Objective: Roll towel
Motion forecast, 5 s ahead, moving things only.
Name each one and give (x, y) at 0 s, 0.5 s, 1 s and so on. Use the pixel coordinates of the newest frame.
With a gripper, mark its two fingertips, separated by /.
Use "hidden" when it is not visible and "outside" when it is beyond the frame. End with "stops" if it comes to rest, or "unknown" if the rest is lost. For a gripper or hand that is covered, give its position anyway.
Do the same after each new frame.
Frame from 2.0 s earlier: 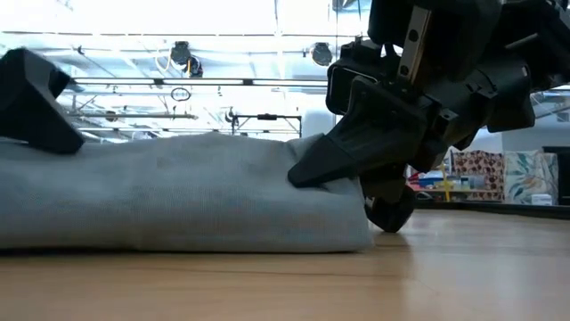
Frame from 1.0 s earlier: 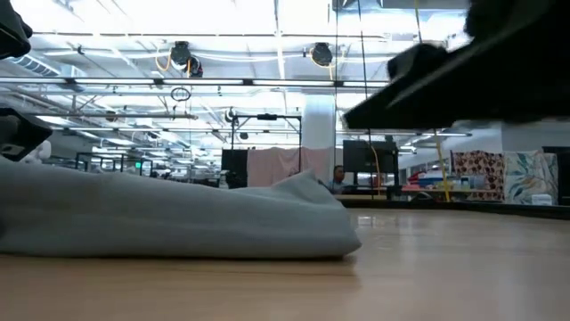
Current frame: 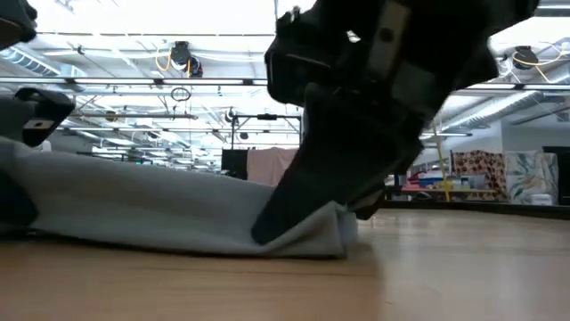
grey towel: (156, 207) (156, 209) (156, 208) (157, 210) (161, 215) (166, 205) (163, 207) (161, 209) (164, 207) (189, 210) (204, 212)
robot's left gripper: (29, 215)/(16, 219) outside outside (46, 168)/outside (56, 224)/outside (47, 208)/(41, 209) (82, 190)/(80, 190) (66, 206)/(64, 206) (66, 206)/(64, 206) outside (53, 188)/(3, 170)
robot's right gripper: (268, 243)/(269, 244) (278, 242)/(278, 243) (273, 235)/(274, 236) (273, 230)/(273, 231) (266, 224)/(272, 236) (318, 88)/(305, 119) (325, 202)/(313, 176) (287, 234)/(285, 205) (292, 245)/(285, 235) (406, 229)/(402, 234) (445, 262)/(444, 263)

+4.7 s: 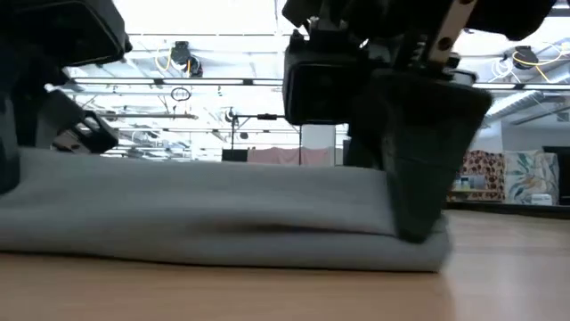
grey towel: (205, 212) (204, 212) (203, 212) (206, 205) (208, 195) (200, 199) (192, 202) (186, 202) (183, 200) (180, 200) (182, 206)
robot's left gripper: (5, 193)/outside (57, 138)/outside (28, 99)/outside (89, 216)/(57, 221) (90, 158)/(87, 156) (105, 147)/(104, 145) (82, 190)/(81, 188) (55, 203)/(34, 185) (78, 43)/outside (12, 114)/outside (78, 195)/outside
robot's right gripper: (420, 244)/(418, 247) (432, 256)/(432, 257) (403, 255)/(402, 256) (394, 268)/(393, 269) (440, 151)/(405, 168) (433, 196)/(386, 162) (352, 227)/(338, 207) (337, 243)/(337, 244) (342, 242)/(342, 242) (326, 230)/(326, 230) (330, 227)/(330, 227)

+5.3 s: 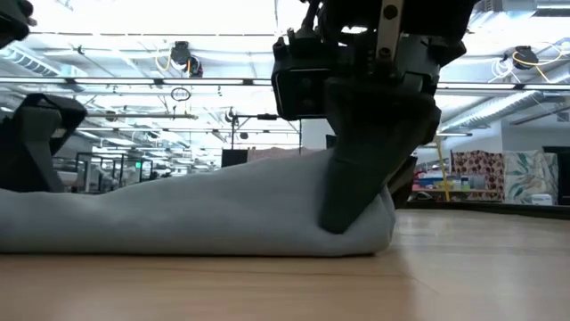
grey towel: (185, 212) (189, 214) (189, 215) (183, 226) (179, 222) (174, 217) (171, 201) (169, 201) (175, 212) (160, 203) (156, 203)
robot's left gripper: (68, 227)/outside (19, 253)/(1, 259) (18, 251)/outside (6, 254)/outside outside outside outside (29, 190)/outside outside outside outside
robot's right gripper: (327, 225)/(328, 229) (354, 95)/(333, 118) (286, 178)/(283, 160) (311, 253)/(305, 219) (297, 266)/(298, 267) (292, 262)/(294, 265) (273, 238)/(275, 242) (271, 238)/(273, 242) (289, 149)/(292, 190) (369, 44)/(344, 81) (268, 159)/(277, 159)

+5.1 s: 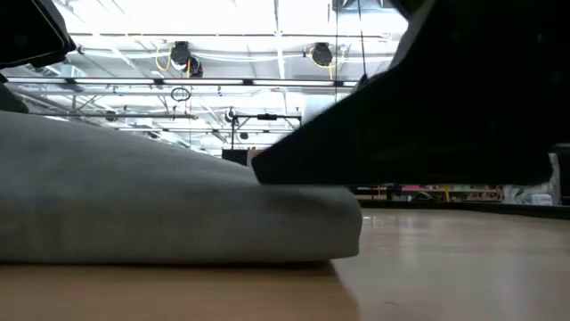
grey towel: (156, 203) (151, 209) (145, 209) (138, 195) (139, 200) (146, 208) (176, 201) (189, 200) (198, 200) (201, 207) (183, 231)
robot's left gripper: outside outside outside outside (3, 169)/outside outside outside outside outside (27, 234)/(23, 232) outside
robot's right gripper: (259, 167)/(270, 165) (262, 247)/(273, 233) (263, 243)/(265, 244) (239, 230)/(241, 232) (236, 238)/(238, 240) (241, 235)/(247, 246) (342, 115)/(324, 144) (367, 48)/(333, 108) (317, 12)/(316, 85) (216, 77)/(222, 87) (247, 251)/(247, 251)

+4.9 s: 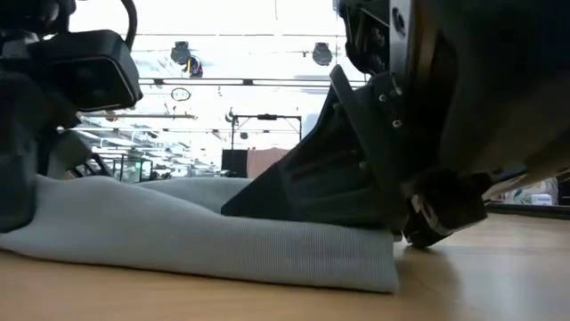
grey towel: (187, 232) (176, 230) (178, 230) (183, 229) (191, 235) (183, 231) (183, 226) (178, 217) stops
robot's left gripper: (12, 236)/(3, 232) outside (84, 88)/(9, 38) (63, 236)/(57, 236) (117, 233)/(108, 235) (78, 77)/(64, 68) (66, 205)/(55, 205) outside outside (201, 62)/(200, 62) (182, 101)/(181, 101)
robot's right gripper: (241, 242)/(241, 242) (244, 251)/(244, 251) (236, 252)/(236, 252) (227, 171)/(227, 171) (189, 203)/(189, 203) (181, 224)/(181, 224) (204, 169)/(204, 169) outside (459, 19)/(459, 19) (475, 81)/(475, 81) (451, 113)/(451, 113)

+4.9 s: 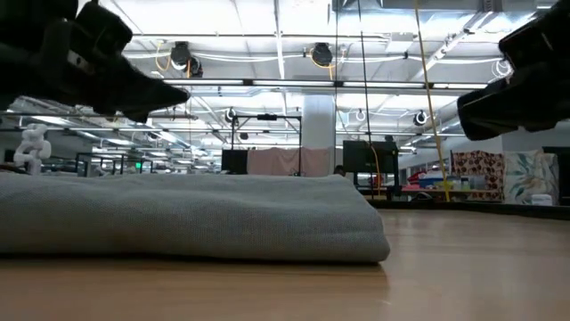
robot's left gripper: (185, 94)/(184, 93) (172, 104)/(172, 104) (160, 99)/(159, 99) (146, 90)/(145, 89) (127, 79)/(126, 79) (130, 61)/(130, 61) (138, 74)/(138, 74) stops
robot's right gripper: (459, 111)/(459, 111) (441, 113)/(441, 113) (451, 109)/(451, 109) (469, 84)/(469, 84) (480, 67)/(480, 67) (467, 71)/(467, 71) (463, 76)/(463, 76) stops

